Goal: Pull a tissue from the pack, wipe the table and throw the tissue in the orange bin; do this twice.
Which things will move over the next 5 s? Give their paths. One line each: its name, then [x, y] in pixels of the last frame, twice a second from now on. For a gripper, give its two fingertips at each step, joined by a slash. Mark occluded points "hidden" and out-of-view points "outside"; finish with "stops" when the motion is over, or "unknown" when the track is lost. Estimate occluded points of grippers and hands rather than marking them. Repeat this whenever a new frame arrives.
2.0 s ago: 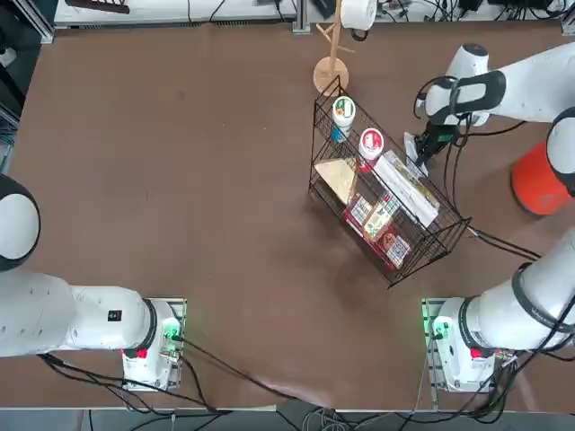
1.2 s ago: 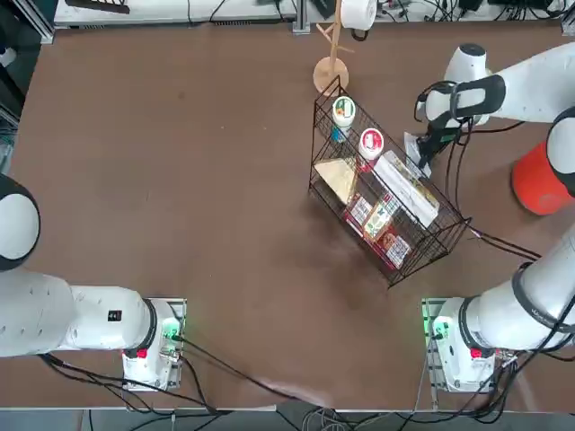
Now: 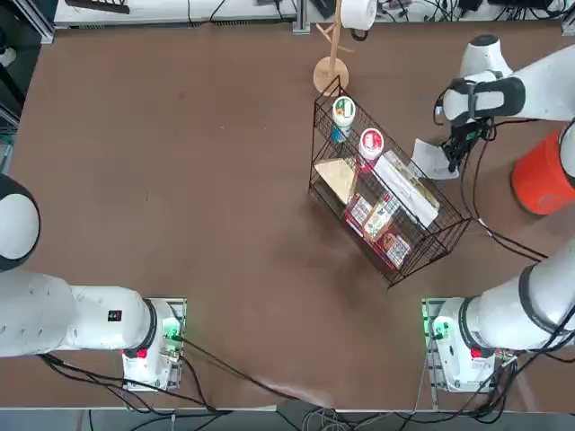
white tissue: [432, 160] [431, 162] [425, 165] [425, 167] [425, 167] [425, 166] [426, 162] [425, 160] [425, 158] [426, 153] [435, 138]
right gripper: [449, 170]/[454, 171] [447, 169]/[452, 171] [425, 165]/[429, 167] [420, 165]/[425, 167] [422, 165]/[426, 167] [423, 165]/[428, 167] [429, 164]/[434, 166] [424, 160]/[429, 162] [419, 156]/[424, 157] [422, 143]/[426, 145] [443, 119]/[447, 120]

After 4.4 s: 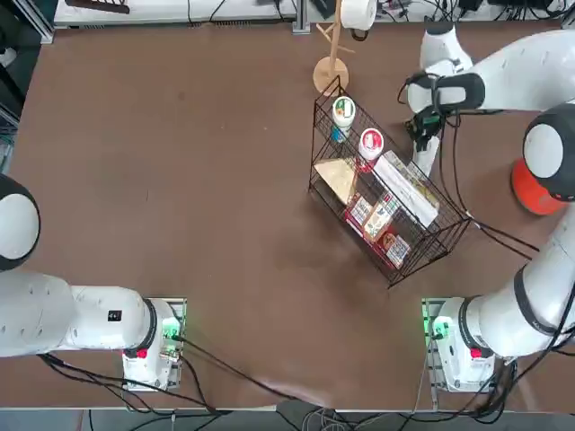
white tissue: [425, 156] [429, 143] [455, 125] [491, 109] [532, 103] [561, 115] hidden hidden hidden hidden hidden
right gripper: [417, 150]/[421, 152] [437, 123]/[441, 124] [462, 109]/[466, 110] [499, 92]/[504, 93] [547, 84]/[551, 85] [570, 84]/[573, 86] outside outside outside outside outside

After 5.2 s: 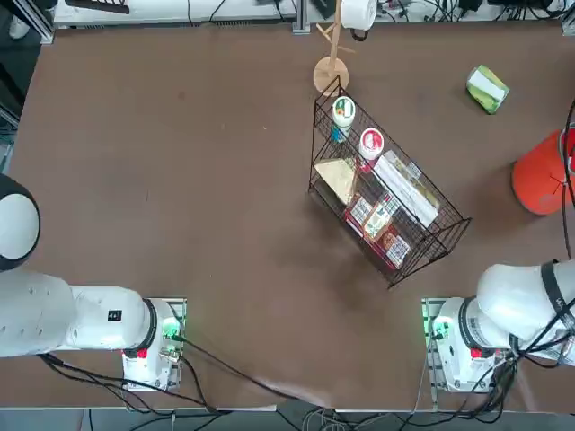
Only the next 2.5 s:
right gripper: outside outside [553, 39]/[567, 44] [526, 24]/[552, 25] outside outside

